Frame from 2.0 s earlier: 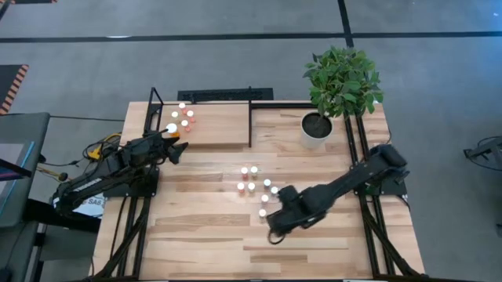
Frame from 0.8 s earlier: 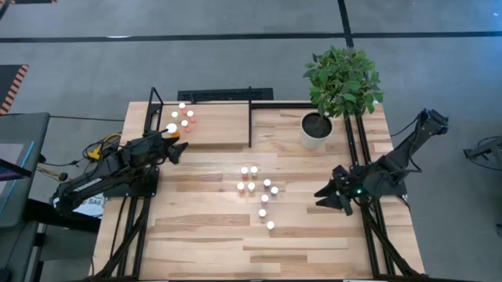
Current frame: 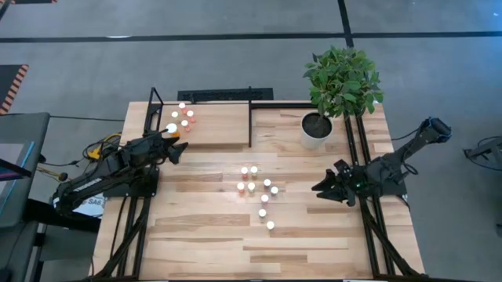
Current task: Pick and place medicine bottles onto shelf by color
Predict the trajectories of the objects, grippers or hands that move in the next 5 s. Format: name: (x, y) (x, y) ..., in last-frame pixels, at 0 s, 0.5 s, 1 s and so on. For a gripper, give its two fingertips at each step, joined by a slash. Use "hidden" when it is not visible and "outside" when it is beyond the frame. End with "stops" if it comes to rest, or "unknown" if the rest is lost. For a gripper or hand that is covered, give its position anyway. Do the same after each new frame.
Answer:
robot's left gripper: (180, 138)/(188, 143) (180, 138)/(188, 143) (180, 138)/(188, 143) (180, 138)/(188, 143) (180, 138)/(188, 143) (180, 138)/(188, 143) (180, 138)/(188, 143) (176, 133)/(185, 137) (185, 142)/(191, 146) (189, 151)/(191, 154) (197, 151)/(202, 153)
robot's right gripper: (317, 196)/(312, 189) (315, 193)/(309, 188) (311, 182)/(306, 178) (308, 179)/(305, 177) (307, 183)/(306, 181) stops

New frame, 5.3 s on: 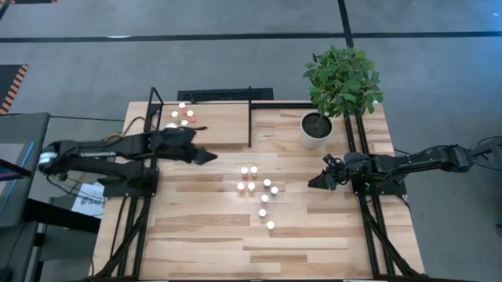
robot's left gripper: (210, 154)/(218, 156) (221, 161)/(235, 163) (231, 165)/(246, 166) (233, 171)/(248, 167) (234, 174)/(247, 165) (237, 172)/(250, 164) (243, 173)/(254, 163) (242, 176)/(252, 165) (242, 175)/(250, 165) (244, 174)/(248, 170) (243, 174)/(247, 170)

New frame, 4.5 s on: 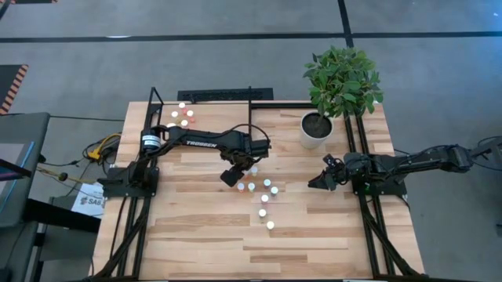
red bottle with white cap: (245, 173) (244, 172) (227, 154) (203, 117) (199, 111) stops
robot's left gripper: (244, 174)/(248, 170) (243, 174)/(247, 170) (228, 153)/(232, 150) (205, 123)/(209, 120) (202, 114)/(207, 112) (199, 108)/(203, 106) (196, 110)/(200, 107) stops

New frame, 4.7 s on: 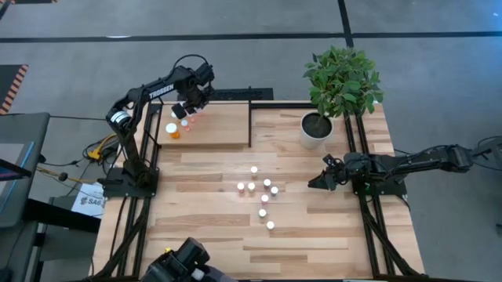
robot's left gripper: (196, 112)/(200, 109) (193, 111)/(200, 106) (194, 108)/(203, 102) (203, 109)/(214, 104) (221, 131)/(233, 130) (229, 158)/(242, 155) (232, 181)/(243, 177) (234, 183)/(245, 183) (233, 184)/(244, 186) (235, 185)/(242, 186) (236, 182)/(241, 183)

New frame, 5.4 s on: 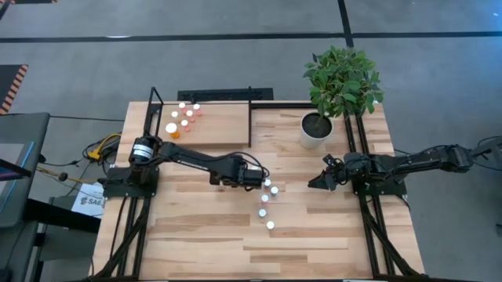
robot's left gripper: (237, 178)/(242, 179) (232, 154)/(237, 154) (220, 124)/(225, 126) (212, 110)/(216, 112) (211, 105)/(216, 106) (209, 105)/(214, 105) (208, 106)/(212, 106) (207, 106)/(213, 107) (205, 101)/(215, 102) (209, 97)/(220, 99) (226, 118)/(237, 123)

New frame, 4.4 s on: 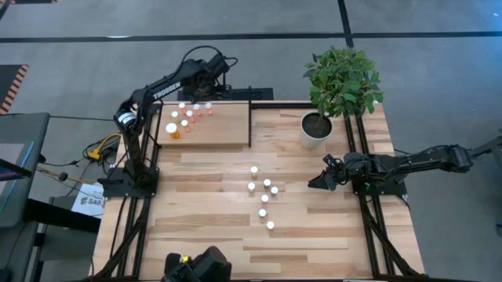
robot's left gripper: (206, 94)/(217, 96) (223, 113)/(233, 118) (238, 148)/(250, 151) (244, 166)/(256, 171) (246, 178)/(257, 181) (247, 180)/(258, 183) (248, 184)/(260, 187) (248, 184)/(259, 188) (250, 185)/(257, 187) (251, 181)/(256, 183) (239, 158)/(244, 161)

